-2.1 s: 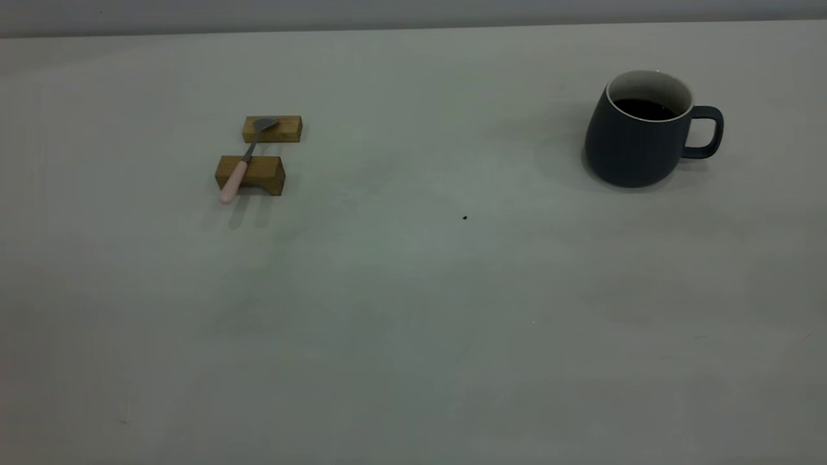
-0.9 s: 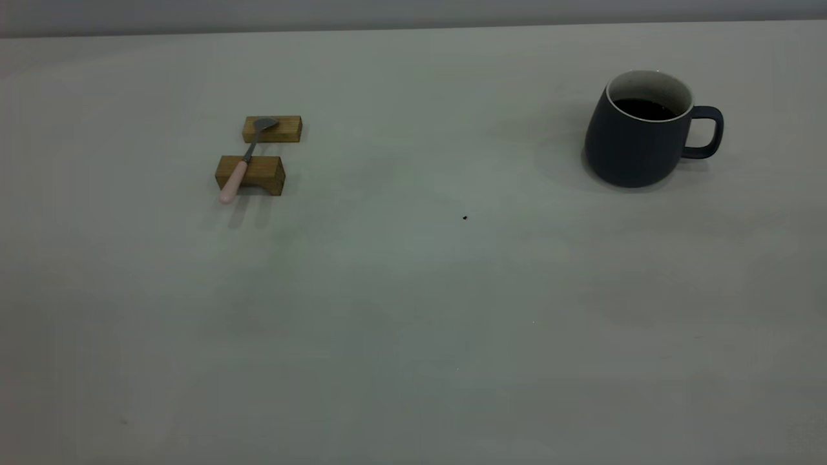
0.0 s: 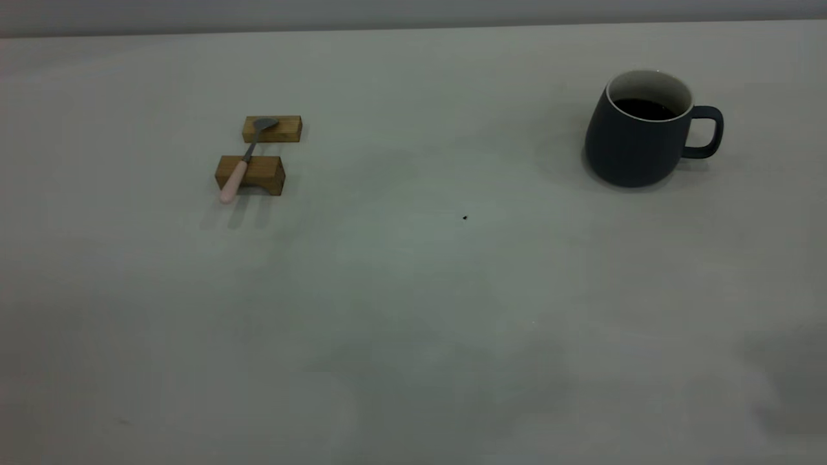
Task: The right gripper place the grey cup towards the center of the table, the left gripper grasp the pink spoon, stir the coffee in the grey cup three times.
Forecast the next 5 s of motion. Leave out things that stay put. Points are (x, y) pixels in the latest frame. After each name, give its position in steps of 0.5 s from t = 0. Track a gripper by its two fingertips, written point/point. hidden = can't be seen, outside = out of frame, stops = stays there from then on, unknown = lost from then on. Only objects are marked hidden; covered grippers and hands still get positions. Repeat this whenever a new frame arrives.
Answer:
dark grey cup: (647, 129) (647, 129) (647, 129) (641, 127) (603, 121) (524, 121) (476, 121) (441, 121) stops
robot's right gripper: outside (755, 71)/(780, 36) (720, 97)/(725, 61) (704, 129)/(704, 92) (653, 144)/(656, 106) (564, 164)/(562, 124) (492, 179)/(491, 138) (495, 115)/(505, 80) outside outside outside

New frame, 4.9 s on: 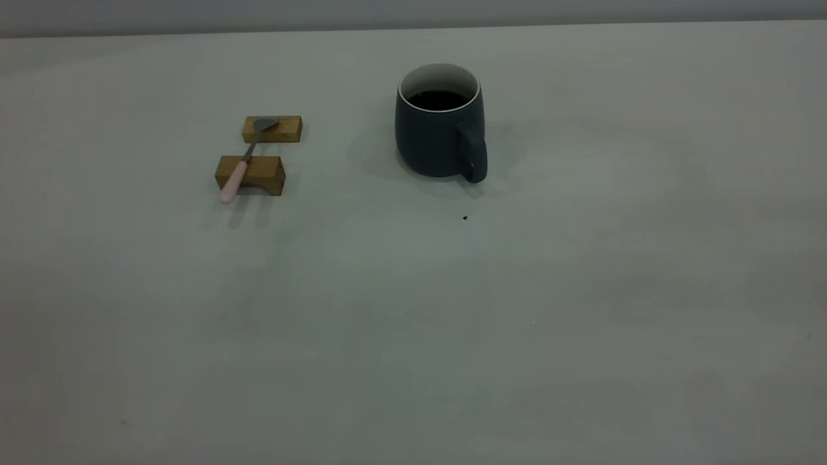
pink-handled spoon: (247, 160) (247, 160) (247, 160) (247, 160) (247, 160) (247, 160) (247, 160) (245, 157) (242, 149) (289, 32) hidden
robot's left gripper: outside outside outside outside outside/(10, 77) (154, 136)/(212, 135) (203, 176)/(255, 175) (220, 203)/(266, 201) (239, 183)/(251, 183) (342, 42)/(352, 31) outside

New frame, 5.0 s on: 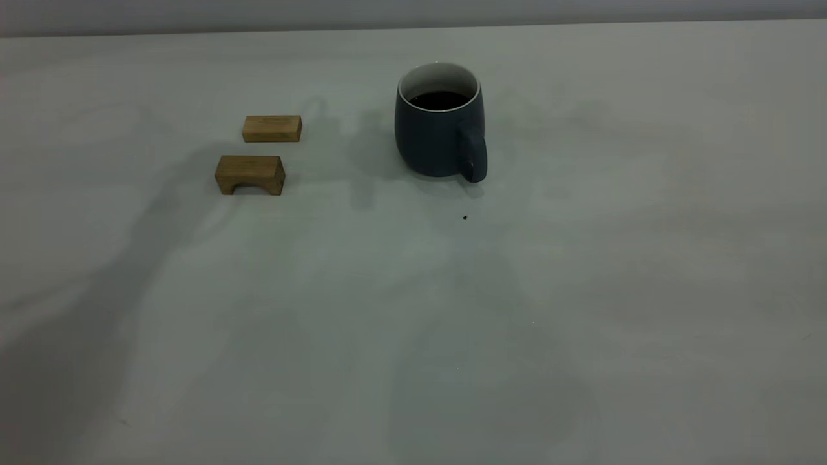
pink-handled spoon: hidden (428, 5) (436, 28) (439, 58) (431, 66) (456, 71) (471, 76) (444, 66) (472, 75) (427, 65) (435, 71)
robot's left gripper: outside outside outside (493, 22)/(488, 16) (466, 33)/(461, 28) (502, 37)/(497, 31) (508, 45)/(505, 38) (480, 29)/(476, 23) (514, 51)/(511, 44) (462, 30)/(459, 24) (517, 43)/(513, 37)

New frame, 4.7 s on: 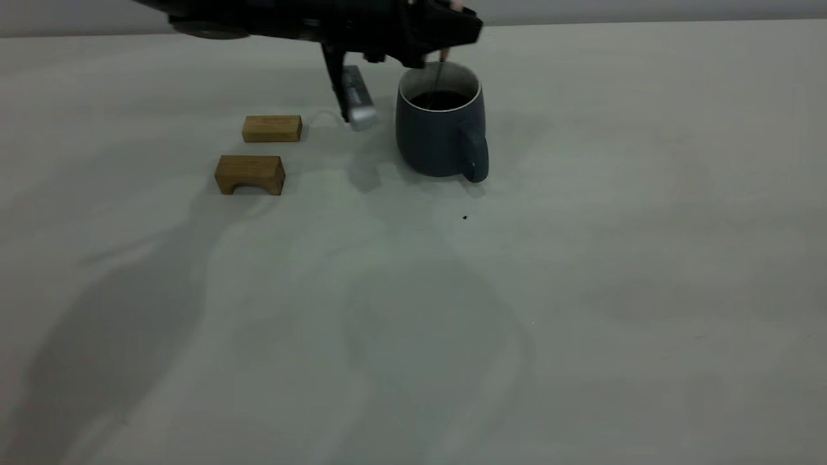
pink-handled spoon: (439, 67) (431, 74) (427, 80) (447, 83) (468, 87) stops
robot's left gripper: (479, 31)/(475, 25) (517, 57)/(514, 50) (462, 57)/(460, 50) (474, 68)/(469, 51) (467, 72)/(484, 20) outside outside outside outside outside outside

